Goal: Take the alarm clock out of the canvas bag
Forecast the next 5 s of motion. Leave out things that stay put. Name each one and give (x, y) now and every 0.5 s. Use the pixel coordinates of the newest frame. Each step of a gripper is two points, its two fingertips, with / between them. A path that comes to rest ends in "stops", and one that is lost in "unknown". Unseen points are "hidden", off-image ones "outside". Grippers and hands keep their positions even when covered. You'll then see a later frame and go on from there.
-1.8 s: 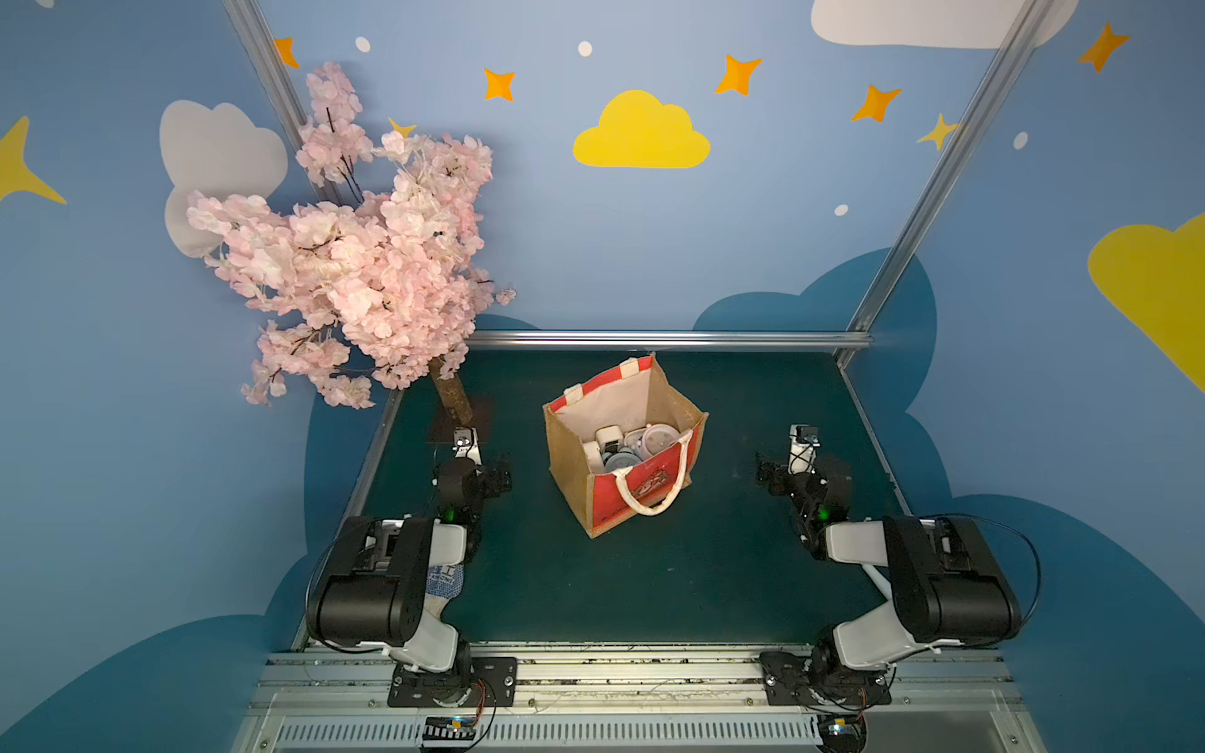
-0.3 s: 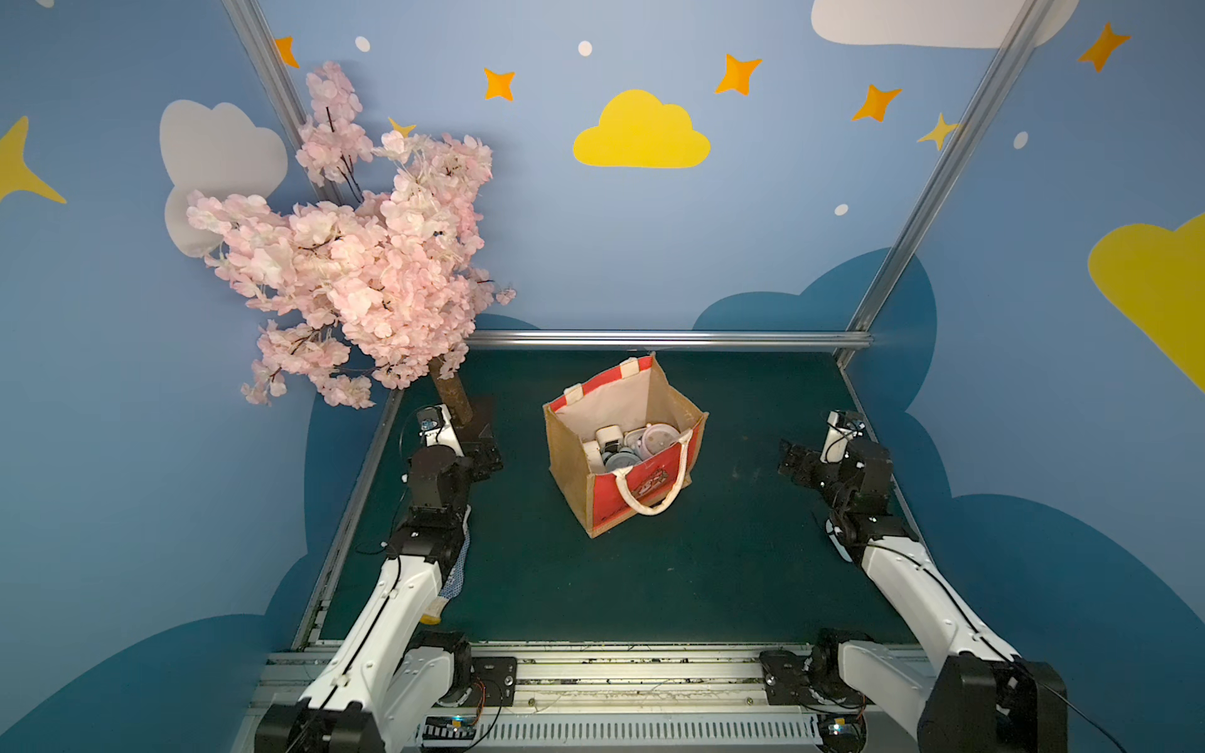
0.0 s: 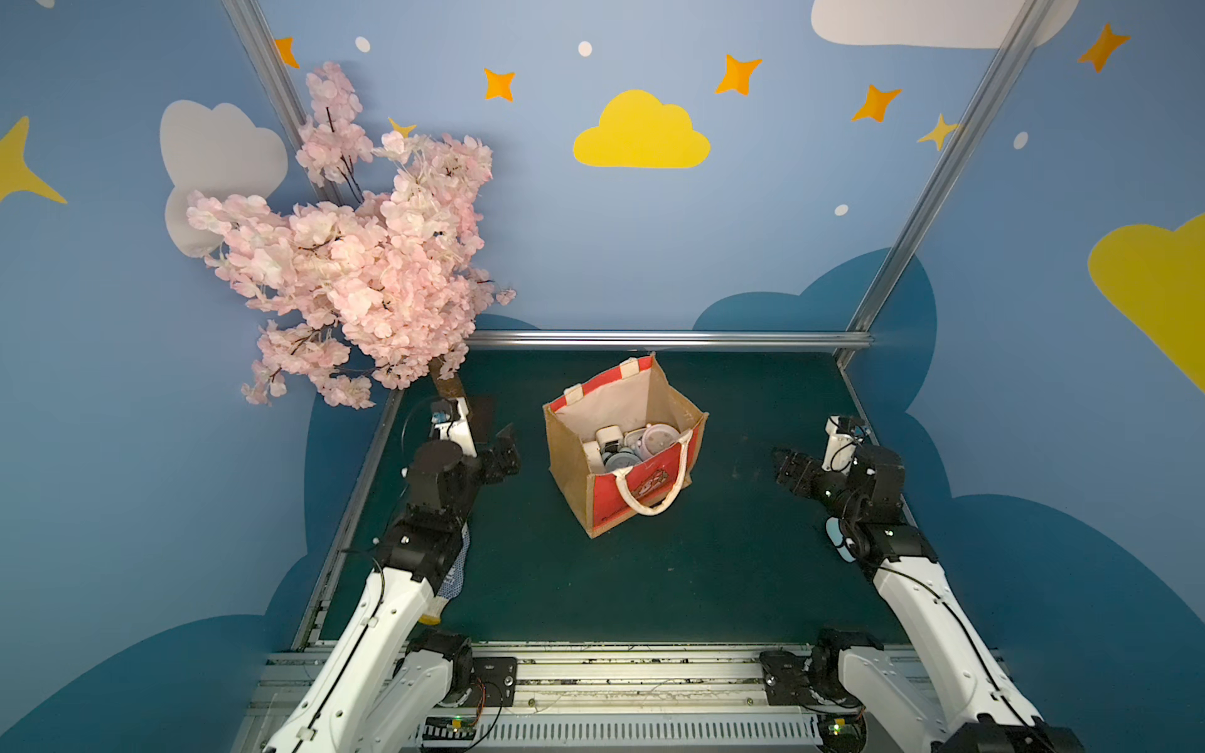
red and tan canvas bag: (625, 446) (625, 446) (625, 446) (626, 446) (627, 446) (628, 446) (630, 445) (635, 447) (635, 450) (644, 448) (651, 452)
robot's left gripper: (460, 433)/(510, 427) (496, 387)/(544, 386) (536, 391)/(578, 399) (563, 389)/(587, 396) (584, 394)/(585, 395) (585, 378)/(586, 379) (606, 357)/(606, 358) (614, 404)/(615, 405) (632, 433)/(633, 434) (660, 425)/(661, 426) (672, 441)/(673, 442)
robot's right gripper: (775, 449)/(811, 459) (742, 460)/(771, 464) (733, 455)/(762, 454) (695, 448)/(722, 438) (666, 439)/(695, 427) (658, 446)/(687, 436) (660, 479)/(685, 472) (664, 474)/(693, 470) (659, 475)/(689, 477) (672, 475)/(699, 483) (685, 474)/(710, 490)

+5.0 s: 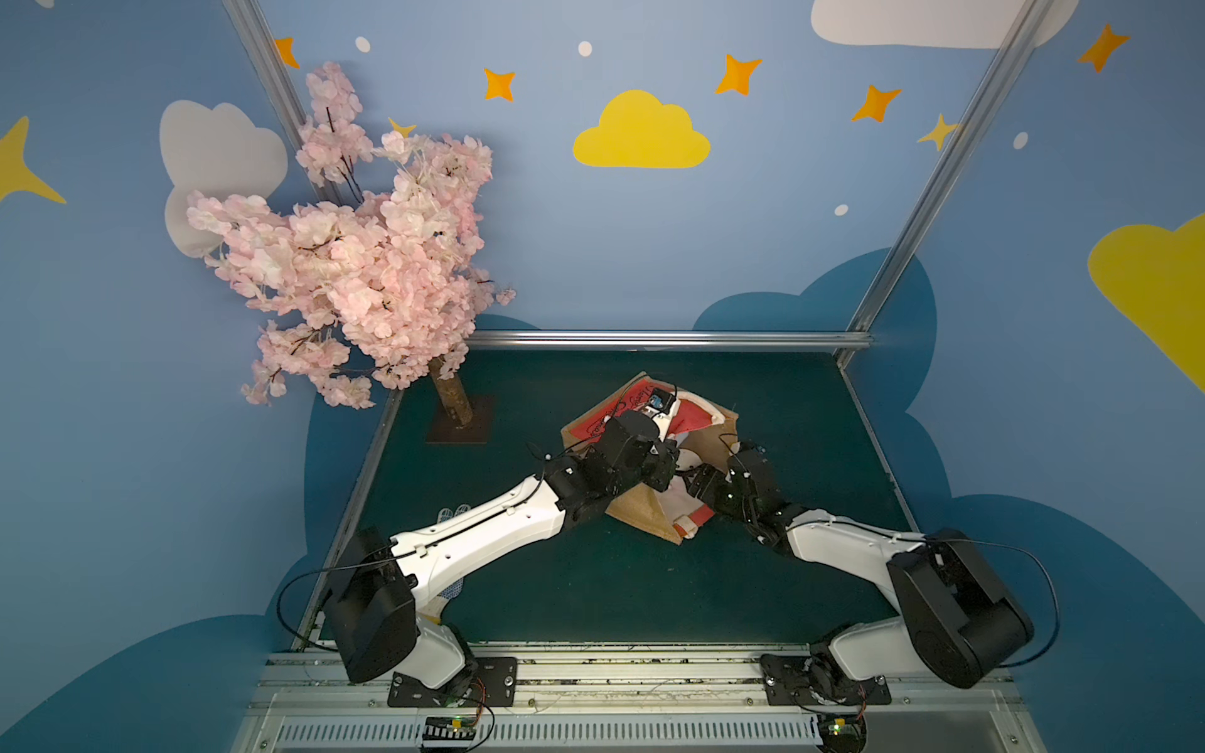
robot's right gripper: (685, 473)/(709, 489) (678, 470)/(700, 487) (675, 465)/(695, 482) (670, 466)/(681, 476) (671, 464)/(682, 477) (684, 475)/(696, 492) (678, 464)/(689, 482) (675, 460)/(684, 477) (675, 458)/(684, 478) (670, 458)/(676, 472) (668, 459)/(673, 469)

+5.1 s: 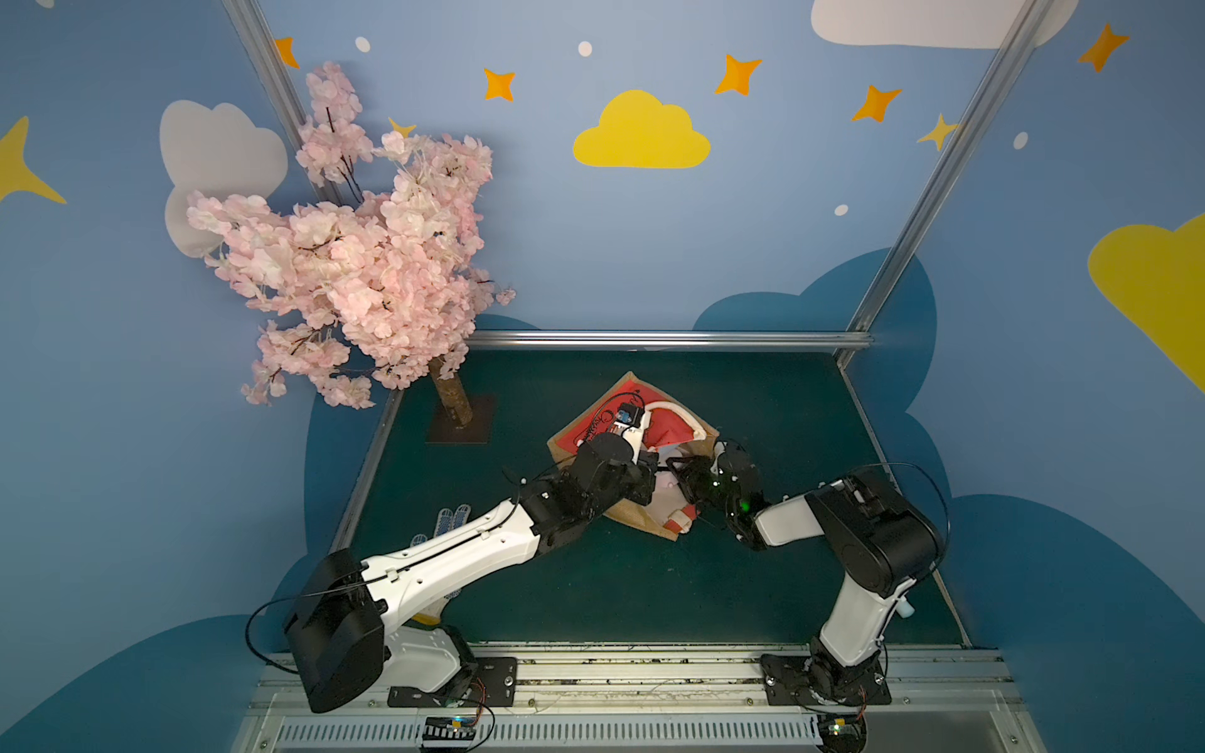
pink round alarm clock: (666, 469) (675, 484) (691, 493) (724, 489) (758, 485) (763, 478) (767, 463) (770, 468) stops
robot's left gripper: (654, 454)/(655, 455) (629, 441)/(630, 441) (618, 450)/(619, 450) (603, 452)/(604, 452) (597, 452)/(598, 453) (597, 456)/(599, 456) (598, 457)/(599, 458) (597, 459)/(601, 460) (598, 459)/(602, 461) (603, 450)/(608, 452) (613, 445)/(618, 447)
robot's right gripper: (668, 460)/(673, 471) (668, 472)/(675, 482) (696, 484)/(706, 492) (747, 469)/(756, 478) (772, 473)/(779, 484) (767, 468)/(774, 479) (771, 454)/(778, 464) (771, 461)/(786, 482) (775, 461)/(792, 480) (719, 493)/(733, 504) (691, 478)/(706, 490)

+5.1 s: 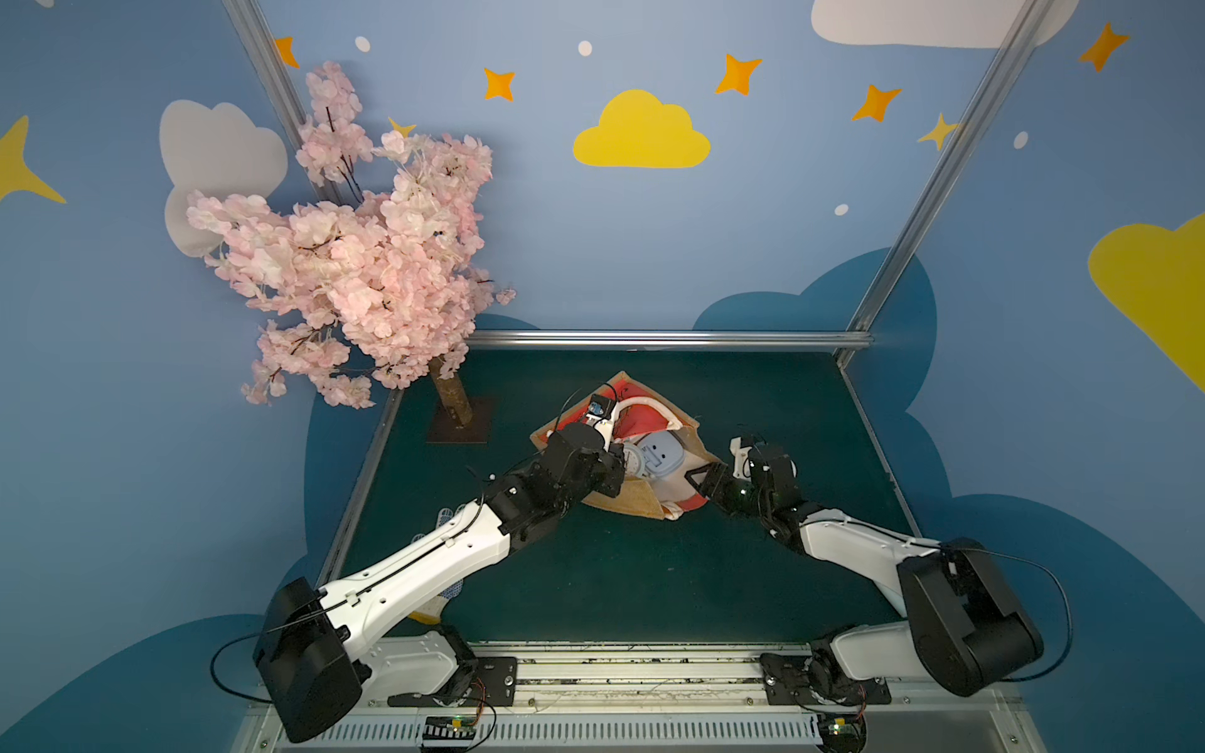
robot's right gripper: (687, 474)/(703, 486) (677, 465)/(691, 478) (666, 450)/(682, 467) (662, 444)/(672, 458) (664, 450)/(674, 467) (639, 494)/(649, 506) (615, 510)/(627, 523) (622, 484)/(633, 499) (611, 466)/(622, 483) (614, 462)/(622, 475) (619, 463)/(624, 471)

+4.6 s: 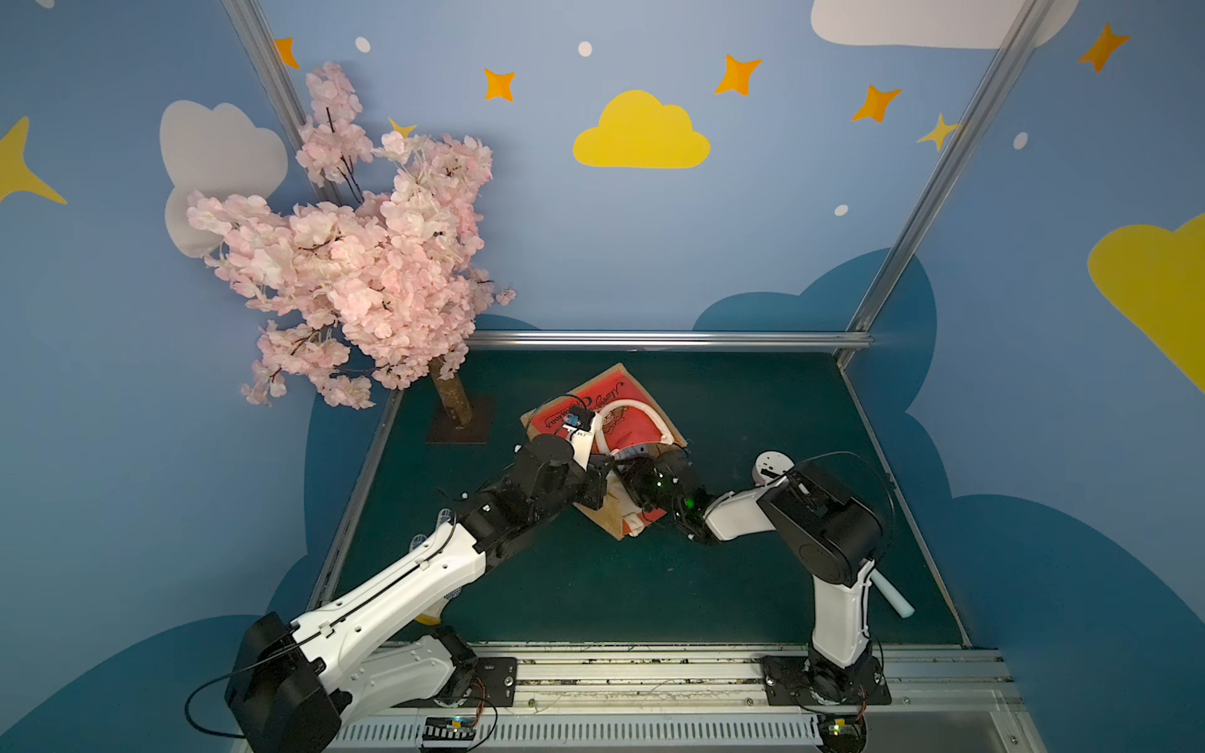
light blue twin-bell alarm clock: (616, 461) (623, 466) (629, 470) (636, 474) (648, 482) (663, 489) (696, 494) (733, 494) (741, 489) (737, 479) (732, 464)
robot's left gripper: (607, 457)/(613, 459) (606, 456)/(612, 458) (607, 457)/(613, 459) (606, 456)/(612, 458) (608, 457)/(613, 459) (608, 457)/(613, 459) (608, 457)/(614, 459) (608, 457)/(614, 459) (611, 459)/(626, 466) (615, 469)/(637, 482) (614, 472)/(637, 486)
robot's right gripper: (615, 462)/(622, 474) (620, 463)/(624, 471) (628, 469)/(634, 476) (641, 478)/(647, 485) (656, 487)/(663, 494) (679, 492)/(685, 499) (714, 499)/(720, 506) (753, 501)/(758, 509) (756, 495)/(761, 505) (753, 482)/(758, 491) (748, 465)/(753, 474)

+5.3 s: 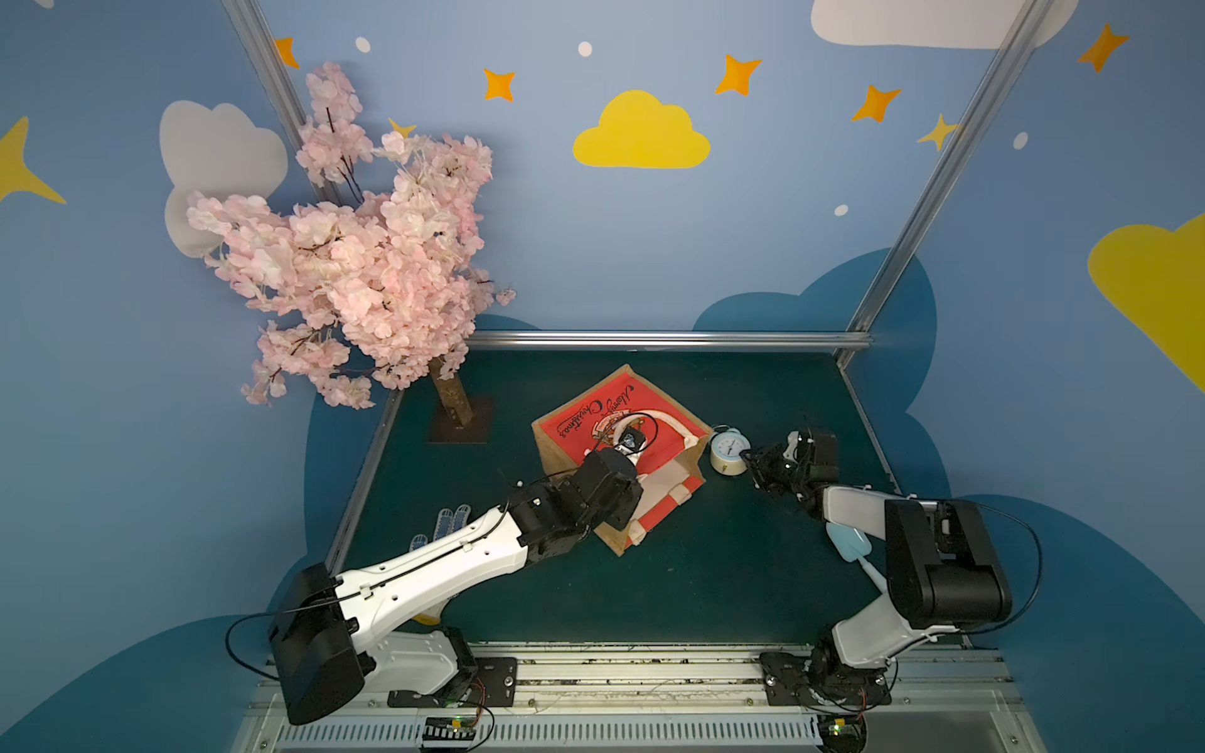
red and tan canvas bag: (621, 454) (621, 454) (621, 454) (621, 454) (618, 452) (612, 450) (606, 444) (597, 441) (591, 439) stops
robot's left gripper: (614, 470)/(637, 484) (614, 466)/(638, 479) (612, 464)/(636, 477) (614, 469)/(636, 482) (613, 472)/(638, 484) (613, 462)/(613, 462) (605, 459)/(605, 459) (606, 463)/(606, 463) (606, 463)/(606, 463) (611, 461)/(611, 461) (619, 461)/(619, 461)
robot's right gripper: (744, 453)/(749, 462) (743, 450)/(753, 470) (746, 440)/(758, 460) (724, 472)/(737, 488) (687, 491)/(701, 504) (653, 478)/(667, 492) (626, 467)/(639, 481) (612, 457)/(624, 473) (612, 457)/(622, 472) (612, 463)/(624, 478) (600, 451)/(609, 464)

